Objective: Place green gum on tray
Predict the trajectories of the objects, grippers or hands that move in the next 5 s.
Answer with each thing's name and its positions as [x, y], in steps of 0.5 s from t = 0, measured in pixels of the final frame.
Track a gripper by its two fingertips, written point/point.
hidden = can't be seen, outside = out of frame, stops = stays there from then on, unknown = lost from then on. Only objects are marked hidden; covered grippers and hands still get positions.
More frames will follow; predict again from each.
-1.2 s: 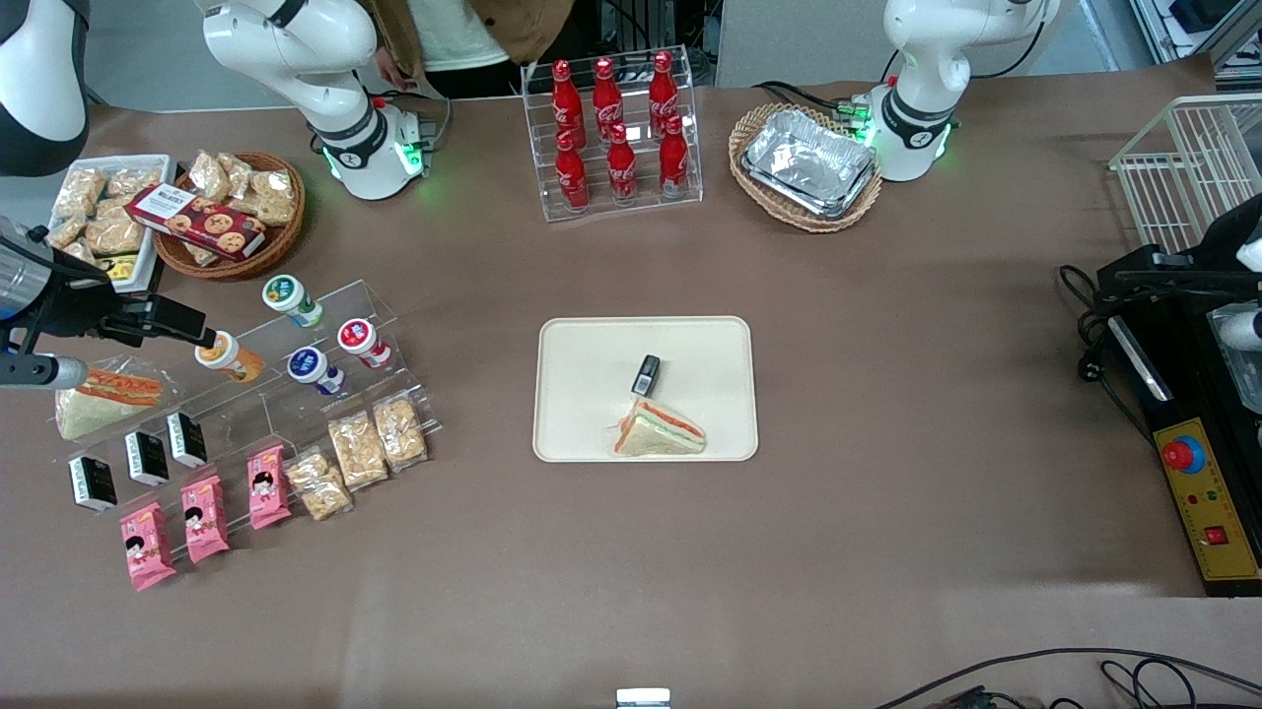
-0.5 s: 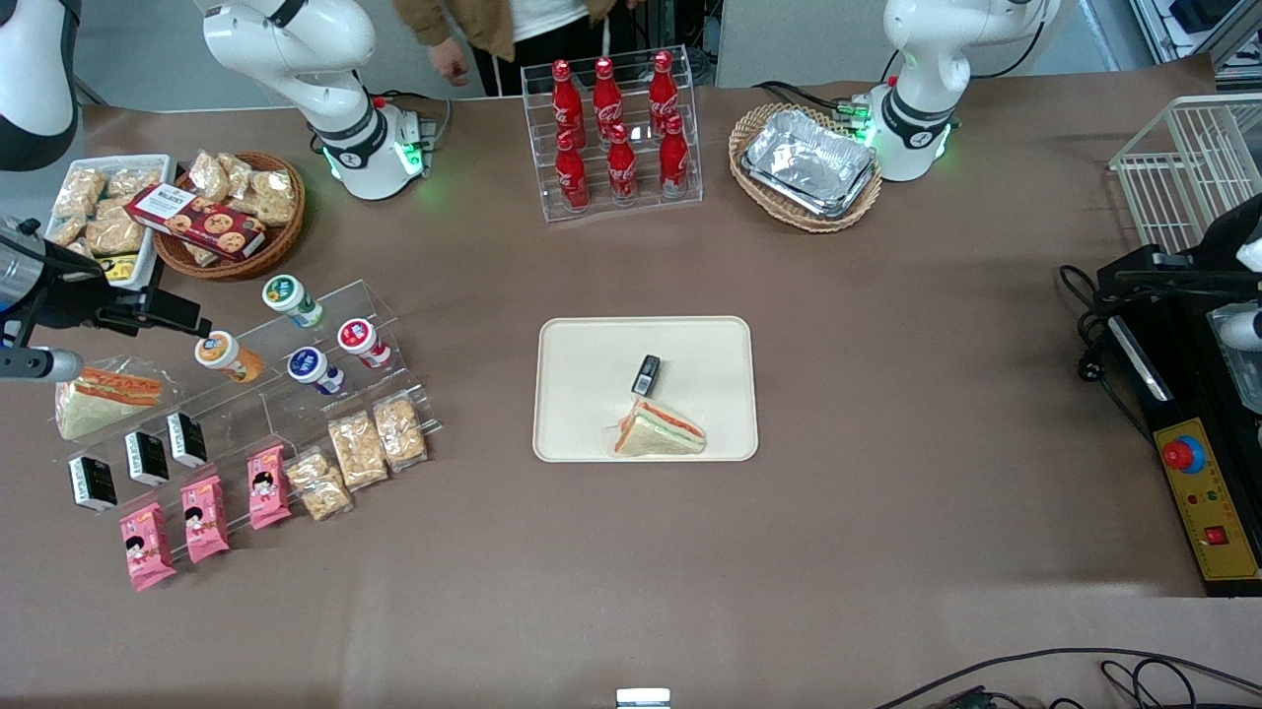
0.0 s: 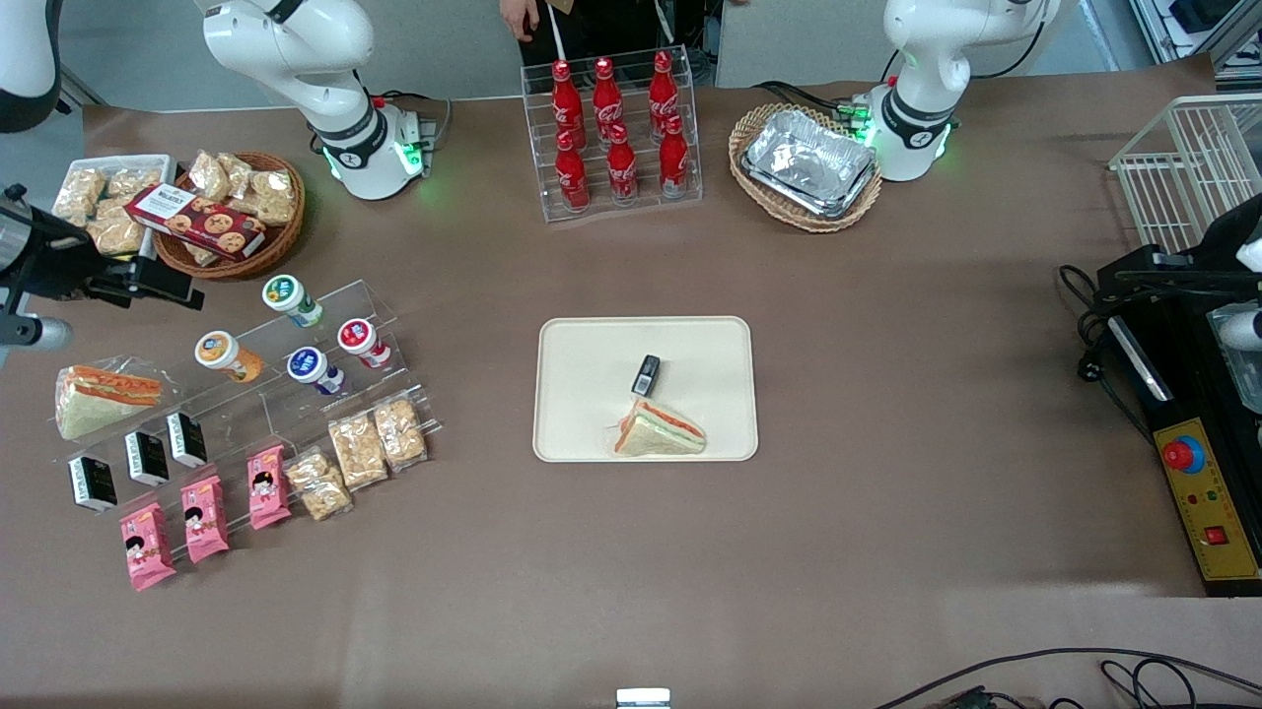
green-lidded gum bottle: [292, 299] [292, 299] [292, 299] [292, 299] [293, 302] [292, 305] [290, 308] [288, 311] [248, 308] [217, 303] [274, 302]
gripper: [137, 300]/[201, 302] [164, 280]/[224, 281] [201, 278]/[257, 280] [233, 283]/[286, 286] [251, 285]/[303, 289] [265, 290]/[315, 294] [278, 297]/[309, 299] [272, 302]/[303, 304] [230, 293]/[264, 294] [174, 289]/[212, 288] [257, 277]/[297, 280]

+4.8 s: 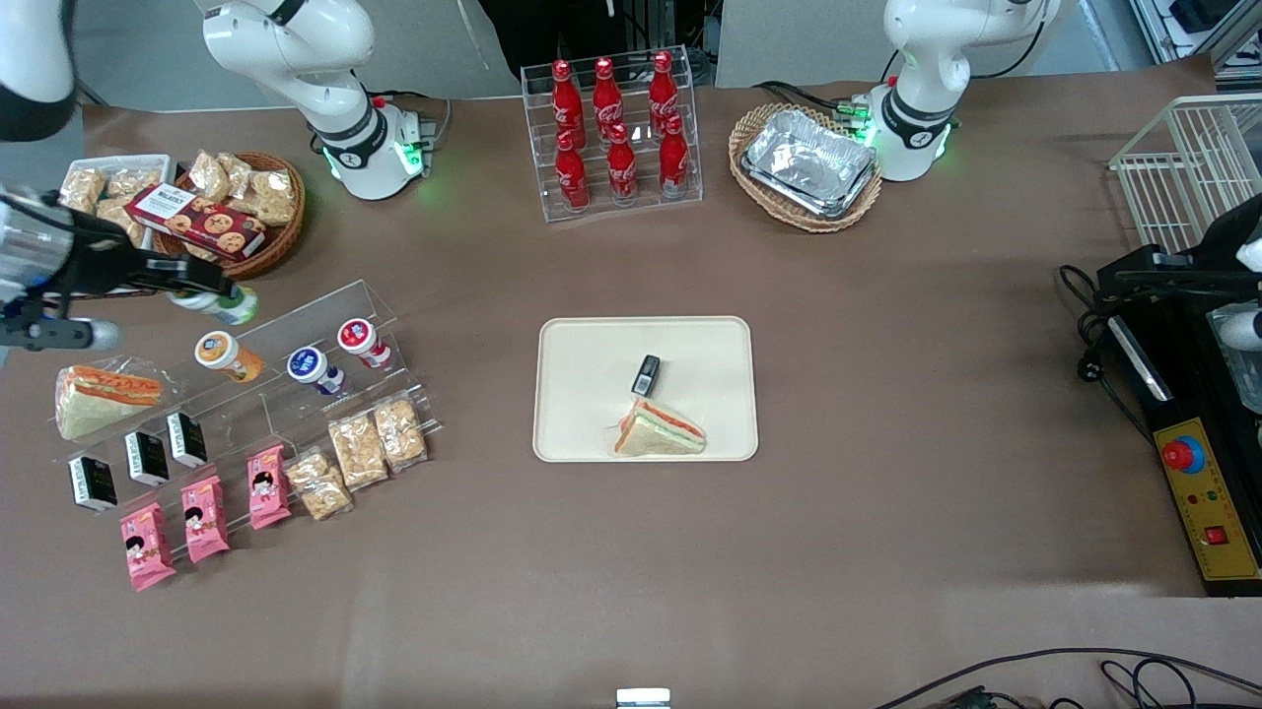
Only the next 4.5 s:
green-lidded gum bottle: [219, 299] [335, 305] [438, 318] [510, 338] [556, 344] [575, 345] stops
gripper: [196, 287]/[234, 288] [326, 273]/[367, 278] [422, 310]/[459, 317] [500, 326]/[533, 334] [543, 330]/[574, 336] [563, 333]/[593, 339] [567, 339]/[596, 345] [555, 338]/[603, 350] [405, 333]/[461, 345] [294, 341]/[355, 351]

